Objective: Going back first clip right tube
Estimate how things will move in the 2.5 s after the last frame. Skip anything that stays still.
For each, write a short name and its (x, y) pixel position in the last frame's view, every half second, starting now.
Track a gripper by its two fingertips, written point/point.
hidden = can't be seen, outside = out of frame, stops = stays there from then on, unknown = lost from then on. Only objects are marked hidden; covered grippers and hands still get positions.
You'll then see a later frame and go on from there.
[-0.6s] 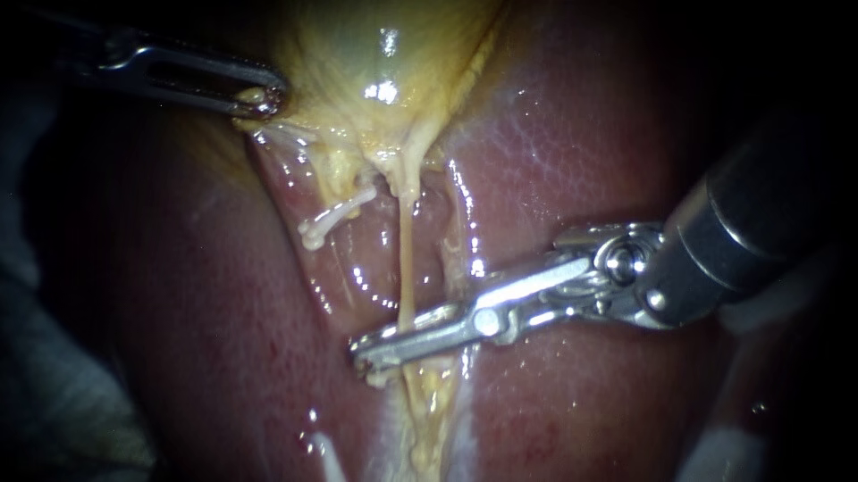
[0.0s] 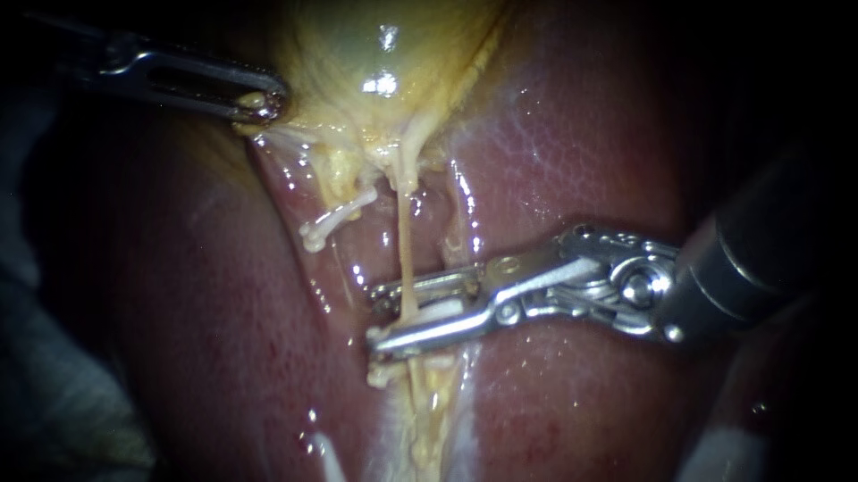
white surgical clip: (416, 321) (434, 320) (433, 331) (417, 329) (421, 328) (424, 327)
left gripper: (283, 96)/(275, 112) (284, 103)/(274, 119) (283, 106)/(273, 122) (284, 109)/(275, 125) (287, 115)/(278, 131) (290, 119)/(280, 135)
right gripper: (370, 296)/(371, 349) (399, 287)/(396, 357) (413, 299)/(415, 379) (436, 286)/(435, 369) (489, 252)/(488, 339) (532, 225)/(530, 316)

